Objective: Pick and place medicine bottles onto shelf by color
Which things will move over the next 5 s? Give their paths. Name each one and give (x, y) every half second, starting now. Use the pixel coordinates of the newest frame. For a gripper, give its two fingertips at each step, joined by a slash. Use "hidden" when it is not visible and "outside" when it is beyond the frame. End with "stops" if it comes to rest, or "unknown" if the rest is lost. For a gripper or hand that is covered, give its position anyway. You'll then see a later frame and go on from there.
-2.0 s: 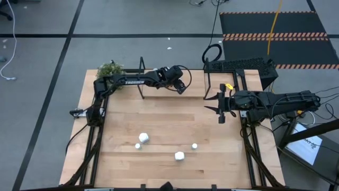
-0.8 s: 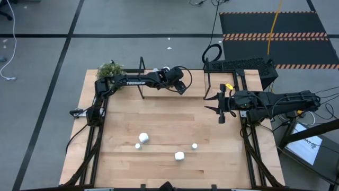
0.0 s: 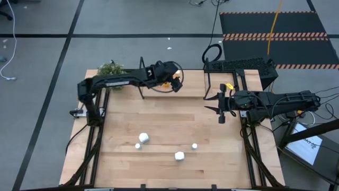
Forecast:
robot's left gripper: (173, 70)/(179, 77) (162, 88)/(168, 98) (142, 95)/(147, 103) (141, 104)/(143, 111) stops
robot's right gripper: (205, 106)/(205, 100) (203, 113)/(203, 107) (200, 134)/(199, 129) (196, 146)/(195, 140) (196, 149)/(195, 143) (190, 151)/(189, 146) (194, 154)/(193, 144) (195, 152)/(193, 143) (195, 151)/(194, 142) stops

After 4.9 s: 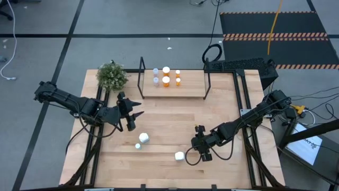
robot's left gripper: (142, 104)/(144, 111) (142, 104)/(144, 111) (142, 104)/(144, 111) (142, 104)/(144, 111) (142, 104)/(144, 111) (142, 104)/(145, 111) (155, 119)/(156, 127) (171, 144)/(171, 155) (173, 143)/(174, 155) stops
robot's right gripper: (195, 150)/(194, 144) (195, 149)/(194, 144) (195, 149)/(194, 144) (195, 149)/(194, 144) (194, 147)/(193, 143) (194, 147)/(193, 143) (193, 146)/(193, 142) (193, 146)/(193, 142) (193, 146)/(193, 142) (195, 144)/(194, 139) (193, 133)/(192, 128)

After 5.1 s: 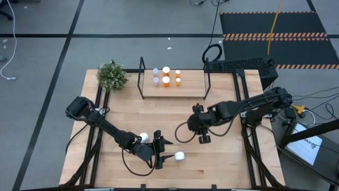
small teal bottle with white cap: hidden hidden hidden (198, 65) (197, 64) (198, 67) (194, 72) (194, 73) stops
robot's right gripper: (193, 130)/(193, 125) (193, 113)/(192, 108) (196, 83)/(196, 79) (197, 63)/(198, 59) (196, 65)/(197, 61) (197, 68)/(198, 65) (194, 72)/(194, 69) (194, 74)/(194, 70) stops

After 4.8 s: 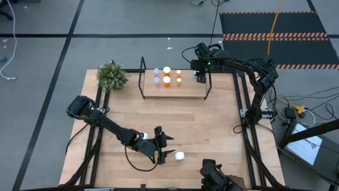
robot's left gripper: (174, 139)/(175, 150) (174, 139)/(175, 150) (174, 140)/(175, 151) (174, 140)/(175, 151) (167, 140)/(168, 151) (152, 145)/(154, 156) (139, 147)/(142, 158) (133, 146)/(135, 157) (133, 143)/(136, 153) (137, 140)/(140, 149) (137, 141)/(140, 150)
robot's right gripper: (195, 75)/(196, 71) (195, 75)/(195, 70) (194, 75)/(195, 70) (194, 71)/(195, 67) (194, 91)/(194, 86) (197, 118)/(197, 112) (199, 121)/(198, 115) (200, 124)/(199, 118) stops

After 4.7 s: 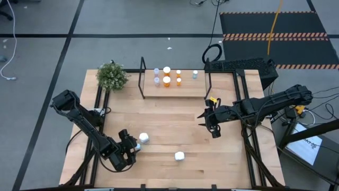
small teal bottle with white cap: (138, 146) (138, 147) (139, 148) (139, 149) (141, 153) (144, 153) (149, 150) (155, 145) (159, 136) (163, 131) (166, 129)
robot's left gripper: (137, 140)/(140, 150) (138, 142)/(140, 149) (138, 144)/(140, 149) (139, 148)/(140, 152) (142, 152)/(143, 156) (146, 151)/(146, 155) (151, 148)/(151, 152) (156, 143)/(157, 148) (161, 134)/(161, 138) (166, 128)/(166, 132) (169, 126)/(170, 131)
robot's right gripper: (199, 124)/(198, 118) (199, 124)/(198, 118) (199, 124)/(198, 118) (198, 124)/(197, 118) (198, 124)/(197, 118) (197, 124)/(196, 118) (190, 124)/(189, 118) (187, 121)/(187, 115) (180, 126)/(179, 120) (172, 135)/(171, 128) (171, 134)/(170, 126)

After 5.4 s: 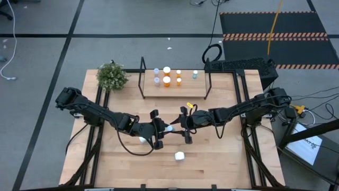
small teal bottle with white cap: (169, 128) (169, 128) (170, 127) (170, 127) (170, 127) (170, 128) (170, 129) (169, 129) (164, 124) (160, 119) (160, 119)
robot's left gripper: (171, 126)/(172, 131) (171, 127)/(172, 131) (169, 123)/(171, 133) (170, 122)/(172, 131) (170, 124)/(172, 131) (173, 126)/(174, 133) (173, 127)/(174, 132) (173, 126)/(174, 131) (172, 125)/(173, 131) (168, 122)/(170, 127) (159, 117)/(161, 121)
robot's right gripper: (171, 132)/(170, 124) (171, 130)/(170, 126) (171, 130)/(170, 126) (170, 130)/(170, 125) (169, 130)/(169, 125) (170, 131)/(169, 127) (170, 131)/(169, 127) (171, 132)/(170, 126) (171, 132)/(170, 126) (174, 128)/(174, 122) (163, 121)/(164, 116)

